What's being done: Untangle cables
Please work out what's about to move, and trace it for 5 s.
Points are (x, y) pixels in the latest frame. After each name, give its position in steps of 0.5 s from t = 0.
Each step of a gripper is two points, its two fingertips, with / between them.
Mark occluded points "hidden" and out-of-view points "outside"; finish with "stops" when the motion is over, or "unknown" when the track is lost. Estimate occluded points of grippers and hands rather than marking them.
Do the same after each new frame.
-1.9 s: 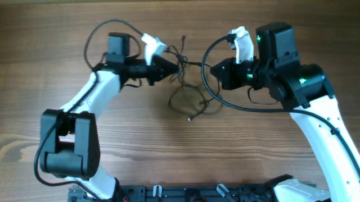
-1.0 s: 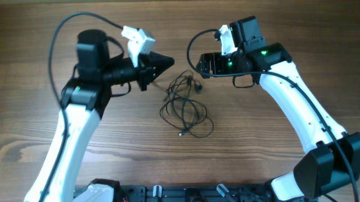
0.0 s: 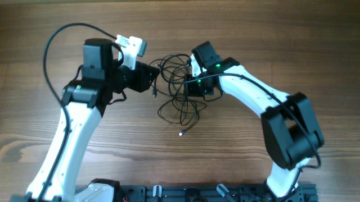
thin black cable: (177, 98) (177, 98) (180, 99) (187, 100) (195, 101) (195, 101) (193, 100) (173, 94) (128, 82) (133, 81) (135, 78)
black USB cable: (179, 90) (179, 90) (199, 80) (224, 72) (242, 72) (242, 72) (241, 73) (256, 79) (301, 90) (243, 84) (220, 86)
coiled black cable: (177, 87) (177, 87) (192, 79) (215, 75) (233, 76) (233, 76) (230, 76) (239, 82) (272, 94) (250, 94) (231, 94)
robot's left gripper: (148, 67)/(159, 71) (149, 67)/(159, 69) (151, 66)/(165, 71) (185, 84)/(194, 90) (212, 88)/(220, 99) (203, 68)/(219, 78) (201, 76)/(211, 82) (118, 38)/(118, 38) (87, 44)/(88, 44) (117, 43)/(117, 43) (127, 47)/(128, 47)
robot's right gripper: (185, 92)/(185, 92) (188, 104)/(203, 105) (205, 62)/(206, 62) (251, 22)/(252, 22) (257, 30)/(258, 30) (257, 36)/(257, 36) (255, 37)/(256, 37) (293, 41)/(293, 41) (342, 53)/(342, 53) (201, 44)/(201, 44) (195, 60)/(195, 60)

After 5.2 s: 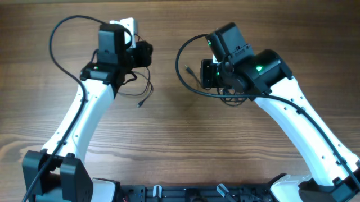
thin black cable: (137, 76) (133, 71) (132, 70) (132, 70) (132, 70) (132, 70) (132, 70) (132, 70) (137, 70) (145, 72) (145, 72)
black USB cable: (220, 88) (224, 89) (225, 90) (225, 90) (224, 89) (220, 82) (222, 62) (251, 72) (268, 78) (265, 74) (262, 67)
coiled black cable: (232, 94) (232, 94) (231, 94) (229, 93) (227, 91) (209, 80) (163, 64) (146, 68) (149, 74) (170, 79) (169, 77)
robot's left gripper: (143, 48)/(153, 47) (184, 58)/(197, 62) (207, 71)/(211, 79) (212, 75)/(218, 82) (219, 78)/(224, 83) (185, 62)/(185, 62) (118, 36)/(118, 36) (97, 42)/(97, 42) (193, 55)/(193, 55) (171, 55)/(195, 60) (170, 65)/(194, 69)
robot's right gripper: (207, 74)/(208, 74) (212, 75)/(212, 75) (206, 74)/(206, 74) (208, 78)/(208, 78) (206, 79)/(206, 79) (211, 78)/(211, 78) (288, 61)/(289, 62) (329, 68)/(329, 68) (279, 58)/(279, 59) (242, 60)/(242, 60) outside

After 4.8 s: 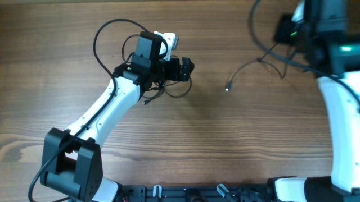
black USB cable: (262, 67) hidden (354, 133) (353, 131) (345, 132) (347, 137) (349, 146) (346, 143) (343, 134) stops
robot's left gripper: (170, 63)/(194, 66) (171, 70)/(194, 74) (175, 72)/(198, 76) (176, 74)/(200, 78) (177, 72)/(200, 76) (177, 72)/(200, 76) (176, 75)/(199, 79) (177, 74)/(200, 77) (177, 73)/(200, 77) (178, 71)/(201, 75) (164, 64)/(188, 65)
robot's right gripper: (293, 21)/(293, 21) outside outside outside outside outside outside outside outside outside (351, 67)/outside

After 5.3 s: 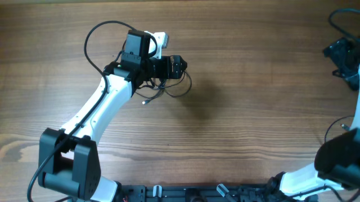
black USB cable: (343, 137) (343, 140) (348, 147) (348, 147) (348, 147) (348, 147) (348, 147) (348, 147) (348, 147) hidden hidden
coiled black cable: (169, 77) (169, 77) (169, 77) (169, 77) (169, 77) (169, 77) (169, 77) (169, 77) (169, 77) (197, 73) (232, 68)
robot's left gripper: (164, 64)/(187, 65) (164, 64)/(187, 65) (164, 64)/(187, 65) (164, 64)/(187, 66) (139, 58)/(162, 55) (102, 65)/(127, 55) (87, 74)/(110, 61) (88, 76)/(111, 64) (90, 75)/(113, 63) (92, 75)/(115, 63) (95, 77)/(118, 65)
robot's right gripper: (331, 56)/(350, 80) (338, 97)/(353, 121) outside outside (347, 71)/outside (230, 54)/(258, 56) (184, 73)/(205, 71) (171, 86)/(189, 83) (170, 82)/(187, 83) (178, 86)/(178, 86) (196, 39)/(196, 39)

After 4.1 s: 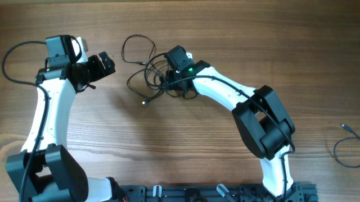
coiled black cable: (169, 77) (204, 72) (239, 67) (273, 62) (315, 75) (354, 87) hidden (358, 77) stops
robot's left gripper: (91, 75)/(114, 63) (92, 75)/(115, 63) (96, 78)/(118, 66) (100, 77)/(123, 66) (123, 66)/(147, 60) (133, 65)/(157, 62) (134, 68)/(159, 65) (142, 69)/(167, 67) (142, 70)/(167, 68) (133, 58)/(160, 57) (94, 63)/(121, 54)
robot's right gripper: (169, 83)/(185, 83) (179, 86)/(179, 86) (214, 32)/(214, 32) (281, 27)/(281, 27) outside outside outside outside outside (328, 33)/(353, 52) (231, 35)/(261, 37)

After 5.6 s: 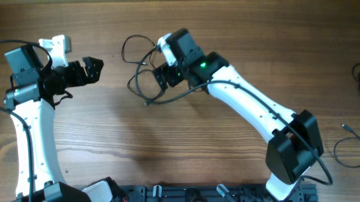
thin black cable: (145, 72) (145, 72) (145, 72) (145, 72) (145, 72) (145, 72) (147, 72) (155, 76) (209, 58) (285, 39) (328, 42)
robot's left gripper: (79, 65)/(103, 63) (88, 66)/(108, 68) (76, 67)/(96, 67) (78, 66)/(97, 66) (80, 67)/(98, 67) (81, 66)/(98, 67) (81, 66)/(98, 66) (81, 66)/(98, 66) (82, 65)/(99, 66) (83, 65)/(99, 65) (111, 64)/(126, 66)
robot's right gripper: (154, 78)/(177, 62) (148, 94)/(167, 78) (151, 99)/(170, 84) (152, 88)/(173, 77) (154, 85)/(175, 73) (156, 90)/(176, 75) (166, 85)/(166, 84) (178, 82)/(178, 82) (225, 33)/(226, 33) outside outside

